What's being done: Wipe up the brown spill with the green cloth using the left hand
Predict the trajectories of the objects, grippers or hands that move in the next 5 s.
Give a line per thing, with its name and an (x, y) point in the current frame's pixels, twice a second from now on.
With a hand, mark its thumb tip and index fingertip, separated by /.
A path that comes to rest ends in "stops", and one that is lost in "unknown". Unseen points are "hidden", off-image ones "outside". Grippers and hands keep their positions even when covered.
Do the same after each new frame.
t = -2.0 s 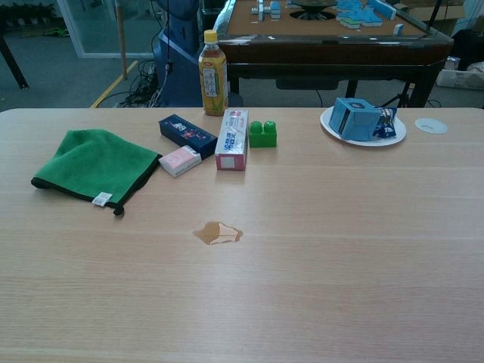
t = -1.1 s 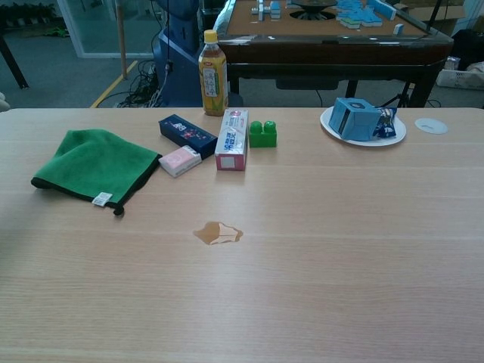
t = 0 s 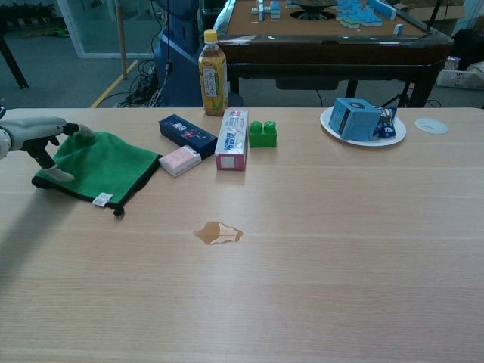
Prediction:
green cloth: (98, 167) (99, 173) (85, 203) (93, 199) (89, 206) (89, 214) (148, 226) (186, 241) (208, 250) (195, 230) (166, 209)
left robot hand: (73, 178)/(95, 135) (73, 196)/(91, 172) (58, 213)/(79, 193) (58, 199)/(89, 159) (66, 217)/(90, 187) (82, 209)/(87, 190) (140, 217)/(145, 195) (194, 245)/(202, 219) (234, 269)/(247, 241) (215, 245)/(226, 220) (182, 220)/(192, 198)

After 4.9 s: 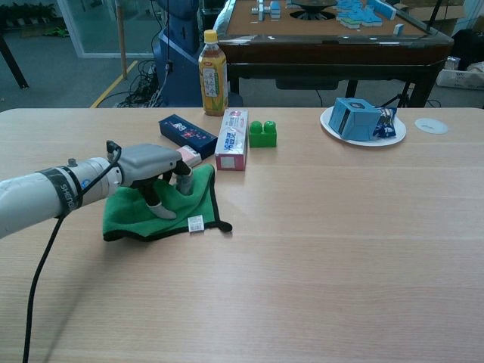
green cloth: (162, 206) (180, 222) (177, 218) (144, 191) (127, 187) (126, 188) (126, 188) (125, 188) (110, 178) (106, 175) (106, 175)
left robot hand: (175, 216)/(185, 194) (208, 235)/(221, 212) (203, 222)/(214, 200) (132, 178)/(138, 156) (105, 161)/(114, 141) (104, 162)/(120, 131) (119, 176)/(145, 123) (119, 191)/(149, 136) (99, 182)/(128, 131) (99, 168)/(123, 114) (44, 161)/(64, 94)

